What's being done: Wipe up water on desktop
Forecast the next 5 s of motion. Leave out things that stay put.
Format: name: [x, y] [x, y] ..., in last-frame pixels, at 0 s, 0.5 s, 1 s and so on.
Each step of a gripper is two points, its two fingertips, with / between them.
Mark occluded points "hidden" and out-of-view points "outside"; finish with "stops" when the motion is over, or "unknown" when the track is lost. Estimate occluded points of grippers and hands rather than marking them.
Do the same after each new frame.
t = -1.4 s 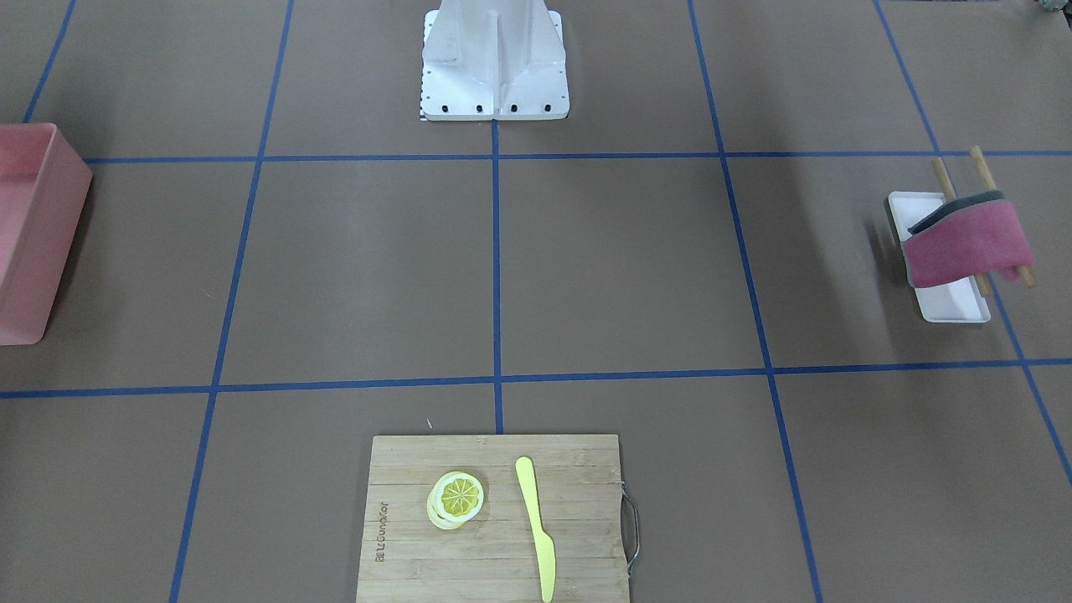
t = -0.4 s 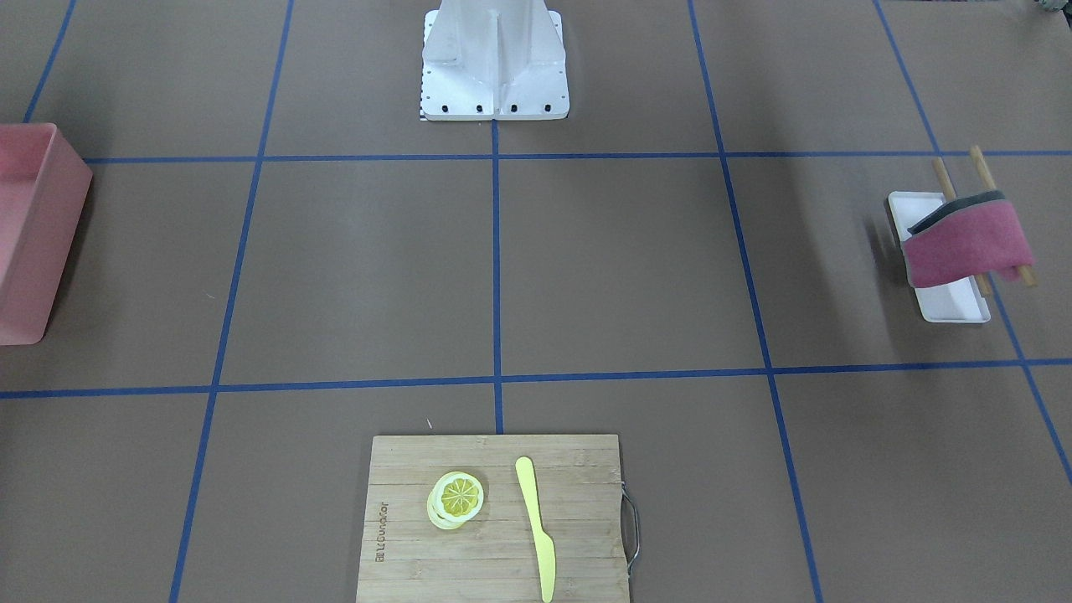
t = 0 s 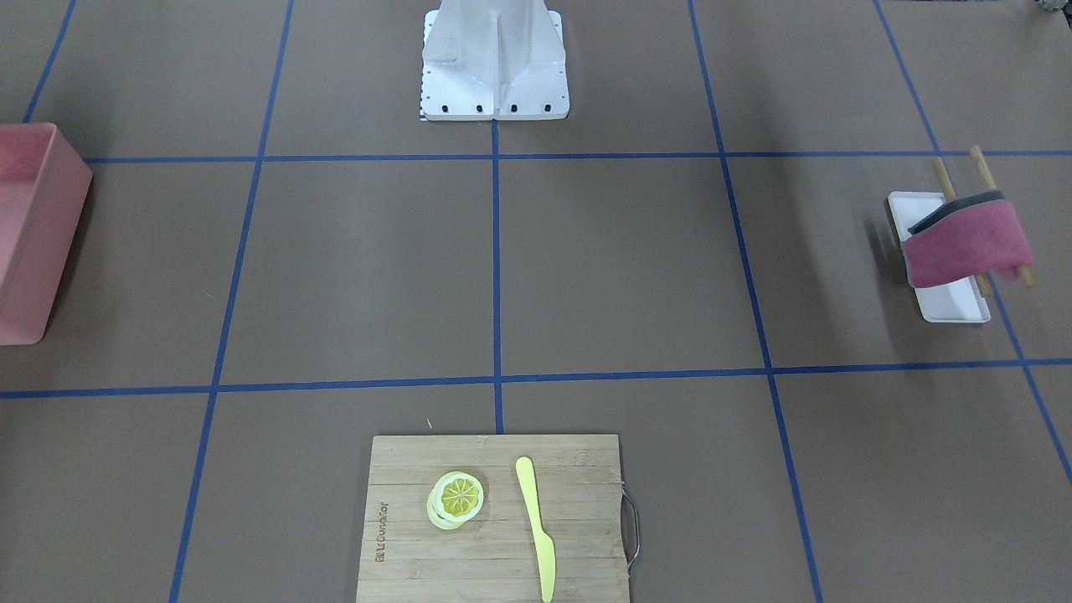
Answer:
pink cloth: [967, 240] [967, 240] [967, 240] [967, 240] [967, 240] [967, 241] [970, 244] [972, 247] [910, 242] [808, 233] [648, 226]
robot's left gripper: outside outside outside outside/[1033, 224] [1063, 226]/[1019, 228] [1044, 231]/[1003, 232] [1026, 237]/[1009, 237] [1007, 240]/[1007, 240] [977, 220]/[977, 220] [821, 208]/[821, 209] [593, 200]/[593, 200]
robot's right gripper: outside outside outside outside outside outside outside outside outside [18, 181]/outside [207, 170]/[141, 208]

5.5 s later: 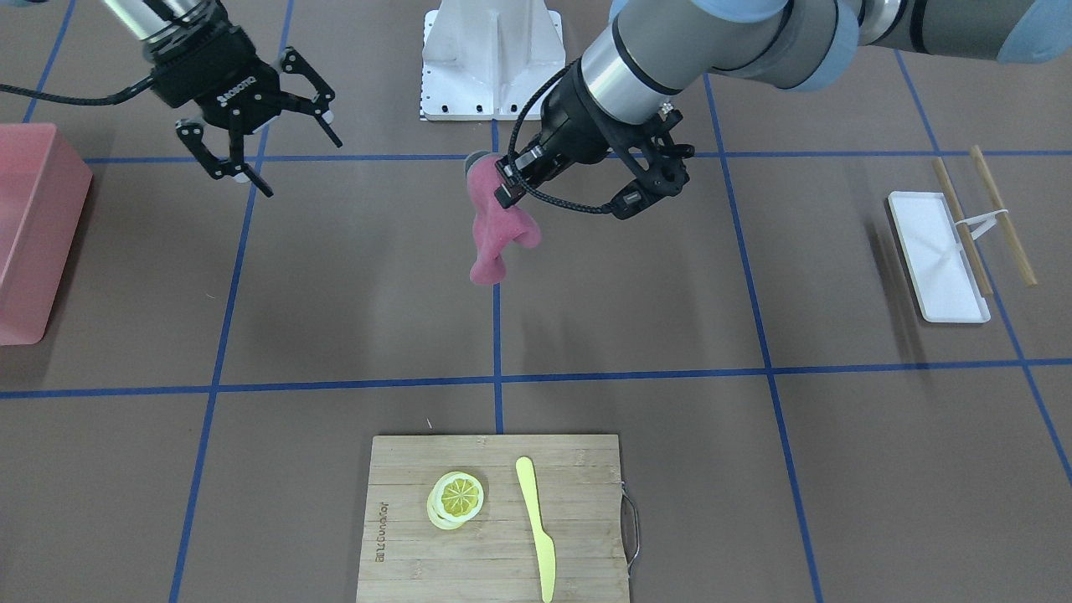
pink cloth: [498, 219] [474, 212] [450, 204] [426, 196] [430, 190] [434, 184] [435, 178] [435, 173] [381, 196] [319, 223] [315, 236]
robot's left gripper: [504, 200]/[504, 200] [453, 195]/[453, 196] [440, 190]/[440, 190] [428, 170]/[428, 170] [425, 157]/[424, 157] [425, 152]/[424, 153] [501, 174]/[466, 187] [696, 240]/[652, 256] [886, 279]/[834, 285] [993, 274]/[936, 275] outside/[1015, 280]
robot's right gripper: [335, 148]/[272, 192] [425, 131]/[365, 174] [449, 133]/[387, 172] [452, 135]/[390, 172] [450, 142]/[404, 169] [435, 154]/[431, 156] [437, 149]/[433, 151] [440, 155]/[437, 156] [428, 173]/[425, 173] [333, 208]/[330, 208] [229, 217]/[226, 217]

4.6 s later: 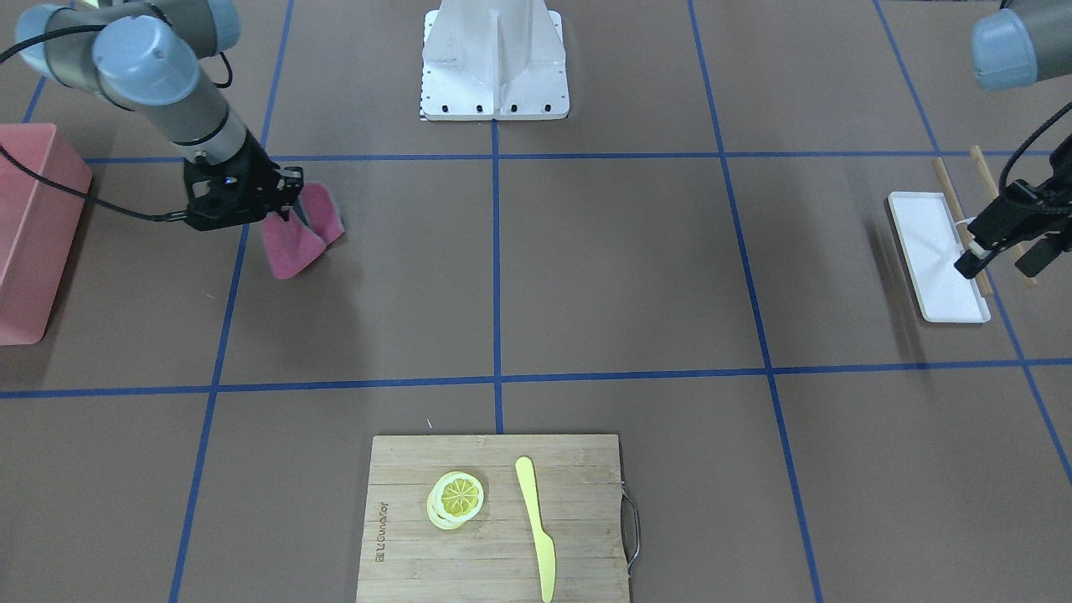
pink cloth: [301, 231] [321, 238] [340, 245] [360, 251] [369, 237] [378, 222] [276, 208] [147, 194] [26, 183] [14, 207] [7, 222]
robot's left gripper: [1020, 274]/[962, 274] outside/[1029, 281] outside/[1063, 271] outside/[1069, 242] outside/[1062, 223] outside/[1060, 219] outside/[1060, 218] outside/[1057, 216] outside/[1055, 216] outside/[1055, 215] outside/[1048, 214]
robot's right gripper: [288, 215]/[284, 216] [250, 214]/[246, 215] [400, 213]/[397, 214] [366, 231]/[362, 231] [253, 223]/[249, 223] [358, 198]/[355, 198] [376, 194]/[373, 194] [187, 173]/[184, 174] outside outside outside

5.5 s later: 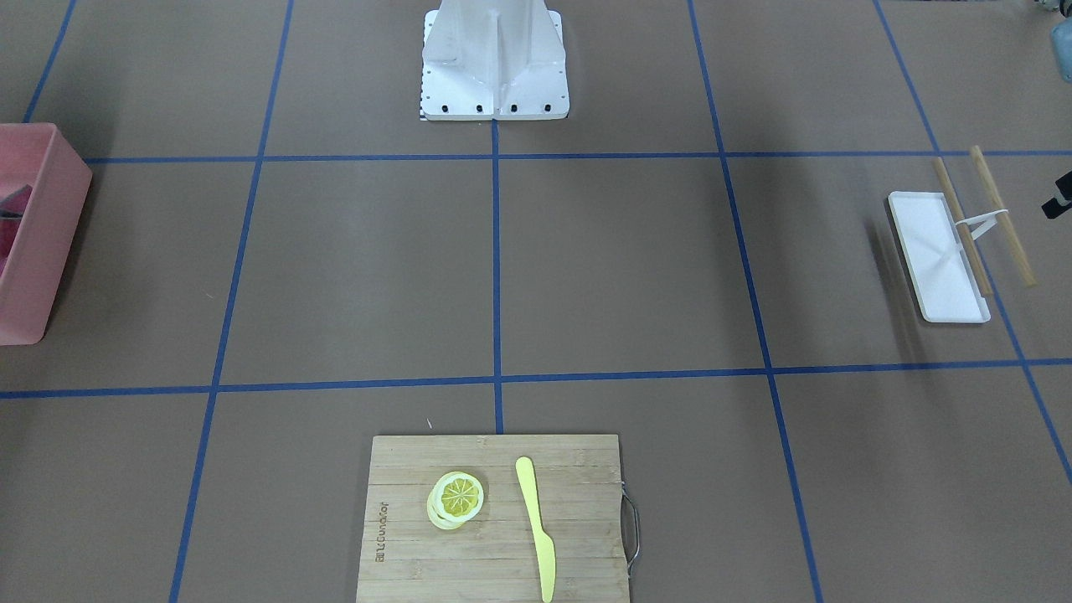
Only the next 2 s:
robot's left gripper: outside/[1048, 214] outside/[1048, 214] outside/[1049, 209] outside/[1054, 199] outside/[1061, 196]

